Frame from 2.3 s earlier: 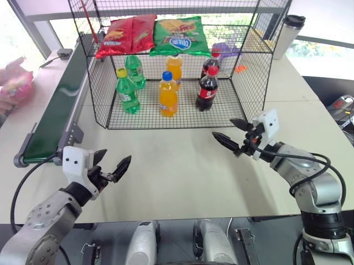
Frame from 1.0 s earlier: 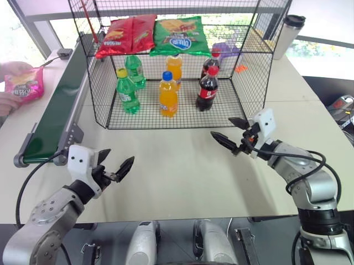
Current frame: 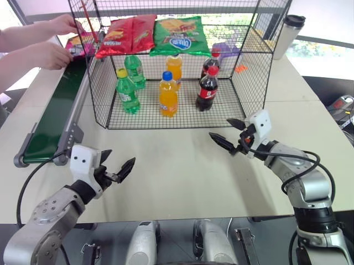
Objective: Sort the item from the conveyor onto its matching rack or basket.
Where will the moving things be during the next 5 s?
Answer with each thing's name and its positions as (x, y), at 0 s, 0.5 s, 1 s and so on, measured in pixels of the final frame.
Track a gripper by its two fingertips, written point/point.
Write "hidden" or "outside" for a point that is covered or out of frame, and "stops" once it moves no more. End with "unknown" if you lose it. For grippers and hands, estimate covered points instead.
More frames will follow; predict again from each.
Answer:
pink chip bag: (83, 46) (73, 65) (63, 81) (54, 101) (49, 116) (46, 115) (32, 105) (38, 104) (95, 91) (147, 84) (166, 83)
left gripper: (112, 150)/(136, 157) (47, 129)/(108, 142) (2, 123)/(56, 136) (12, 124)/(39, 140) (28, 118)/(43, 137) (33, 122)/(40, 130) (17, 113)/(23, 119) (3, 111)/(6, 116) (48, 95)/(50, 100) (100, 86)/(104, 91) (110, 82)/(116, 96)
right gripper: (226, 120)/(209, 132) (220, 112)/(205, 126) (198, 100)/(187, 122) (189, 98)/(179, 123) (193, 100)/(182, 123) (194, 100)/(183, 122) (195, 99)/(184, 121) (198, 90)/(188, 110) (209, 83)/(205, 101) (216, 82)/(213, 100) (214, 84)/(209, 97)

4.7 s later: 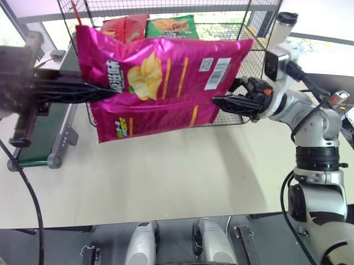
pink chip bag: (160, 86) (170, 81) (187, 72) (293, 14) (239, 17) (237, 11) (216, 39) (232, 15) (209, 41) (219, 39) (222, 35)
left gripper: (113, 88)/(117, 92) (108, 78)/(116, 98) (99, 71)/(108, 96) (120, 70)/(133, 88) (127, 78)/(142, 93) (128, 79)/(144, 93) (133, 79)/(148, 92) (134, 79)/(149, 92) (132, 80)/(148, 92) (134, 81)/(149, 92) (136, 82)/(152, 93)
right gripper: (217, 82)/(212, 100) (211, 85)/(207, 94) (213, 83)/(209, 86) (299, 10)/(296, 7) (260, 24)/(258, 20) (261, 14)/(262, 9) (229, 39)/(229, 34) (251, 24)/(252, 19) (217, 47)/(217, 43) (230, 38)/(230, 34) (235, 29)/(236, 24)

